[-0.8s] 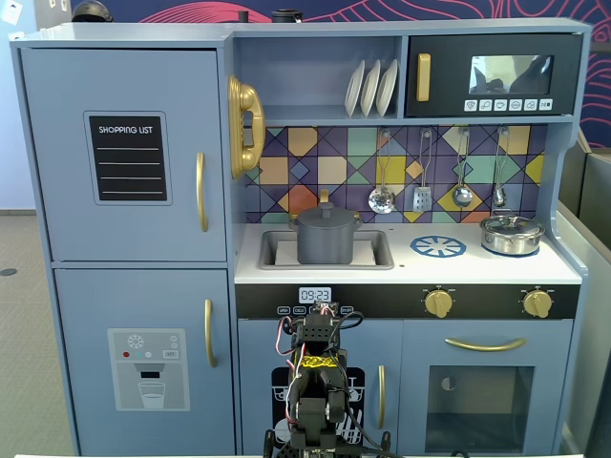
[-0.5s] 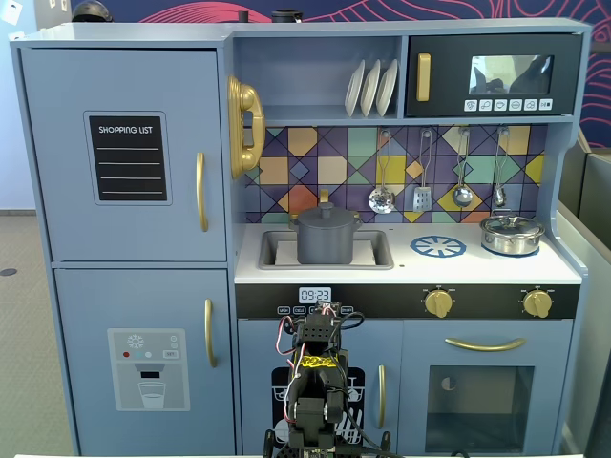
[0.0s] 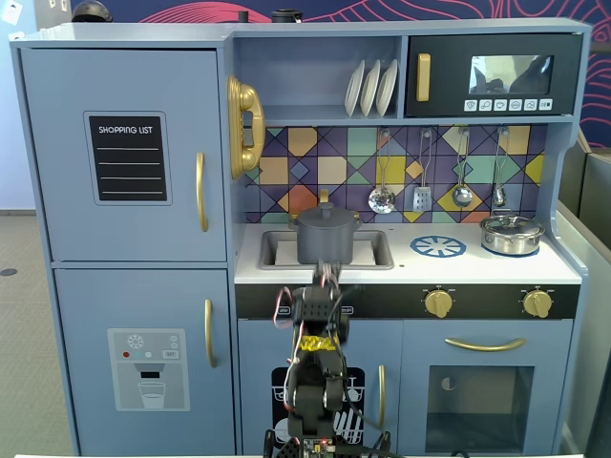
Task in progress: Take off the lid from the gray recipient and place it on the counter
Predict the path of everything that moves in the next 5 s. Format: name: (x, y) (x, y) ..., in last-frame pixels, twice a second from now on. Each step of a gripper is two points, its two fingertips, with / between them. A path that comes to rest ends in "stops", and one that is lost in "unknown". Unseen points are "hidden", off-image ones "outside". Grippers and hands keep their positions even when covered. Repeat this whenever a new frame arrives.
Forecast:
gray pot lid: (326, 216) (326, 216) (326, 216) (326, 215) (340, 218) (377, 225) (413, 232) (428, 240) (429, 248) (429, 257) (430, 259)
black robot gripper: (329, 290)/(321, 290) (333, 257)/(320, 257) (337, 225)/(320, 225) (335, 210)/(320, 210) (345, 212)/(336, 212) (382, 219)/(373, 218) (419, 227)/(410, 224) (436, 235)/(425, 232) (441, 244)/(426, 240) (445, 252)/(427, 248) (393, 273)/(377, 270)

